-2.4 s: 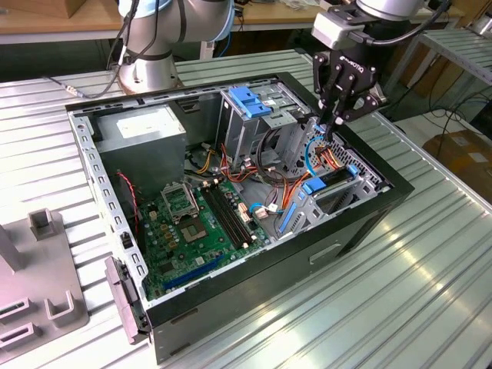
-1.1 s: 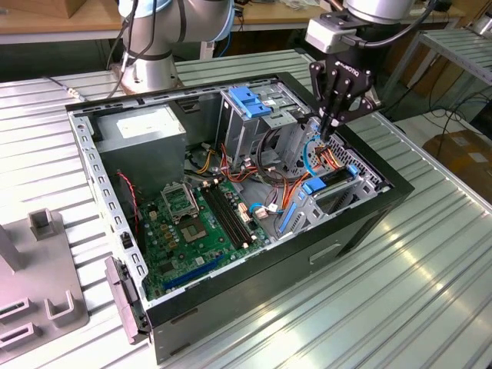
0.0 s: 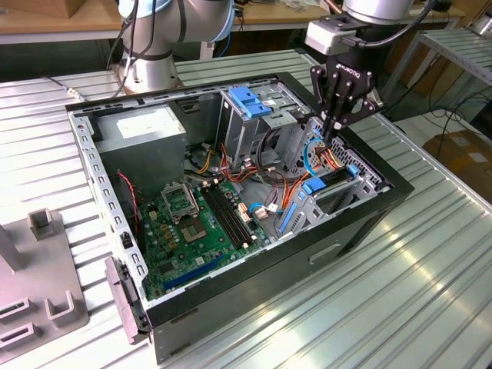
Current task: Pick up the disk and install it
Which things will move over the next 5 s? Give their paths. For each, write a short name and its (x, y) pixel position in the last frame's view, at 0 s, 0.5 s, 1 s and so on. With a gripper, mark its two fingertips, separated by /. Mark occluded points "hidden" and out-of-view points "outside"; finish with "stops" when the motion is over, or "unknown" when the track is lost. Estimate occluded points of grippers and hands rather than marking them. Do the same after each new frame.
gripper: (328, 133)/(331, 136) (329, 136)/(332, 139) (330, 140)/(333, 142) (330, 143)/(333, 144) (332, 145)/(332, 145) (332, 146)/(333, 146) (330, 145)/(334, 148) (332, 146)/(335, 149) stops

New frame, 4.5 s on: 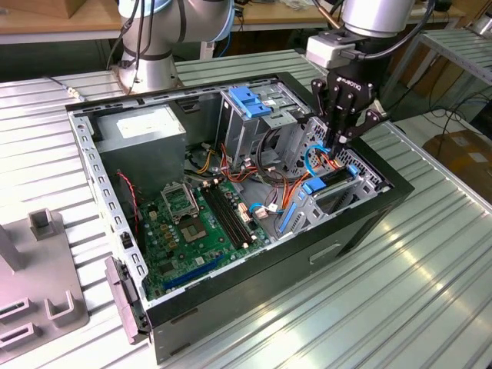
gripper: (330, 145)/(337, 150) (332, 145)/(339, 150) (336, 148)/(343, 154) (339, 152)/(346, 158) (336, 154)/(343, 159) (336, 154)/(343, 160) (335, 155)/(342, 160) (337, 157)/(340, 159) (340, 160)/(343, 163) (336, 160)/(339, 162) (335, 166)/(338, 168)

